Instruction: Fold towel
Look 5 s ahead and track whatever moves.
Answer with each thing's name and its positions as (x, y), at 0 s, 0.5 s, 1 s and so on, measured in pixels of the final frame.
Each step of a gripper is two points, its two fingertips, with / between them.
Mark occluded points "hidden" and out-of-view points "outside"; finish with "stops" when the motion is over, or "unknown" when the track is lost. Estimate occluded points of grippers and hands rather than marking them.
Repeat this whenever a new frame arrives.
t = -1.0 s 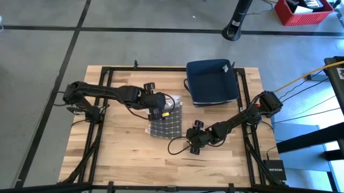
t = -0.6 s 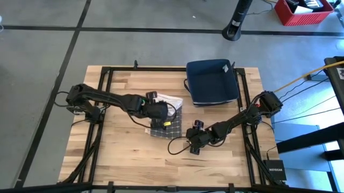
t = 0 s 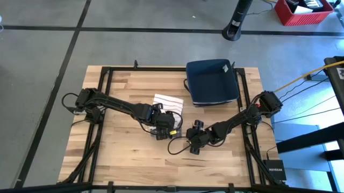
robot's left gripper: (166, 121)/(166, 123) (166, 122)/(166, 129) (167, 124)/(167, 129) (162, 116)/(162, 121) (145, 115)/(145, 115) (138, 112)/(138, 112) (134, 110)/(134, 110) (132, 108)/(132, 108) stops
robot's right gripper: (187, 141)/(188, 134) (187, 141)/(188, 134) (186, 141)/(187, 133) (188, 136)/(189, 127) (198, 121)/(197, 120) (208, 115)/(208, 115) (211, 117)/(211, 117) (212, 118)/(212, 117) (214, 114)/(214, 114) stops

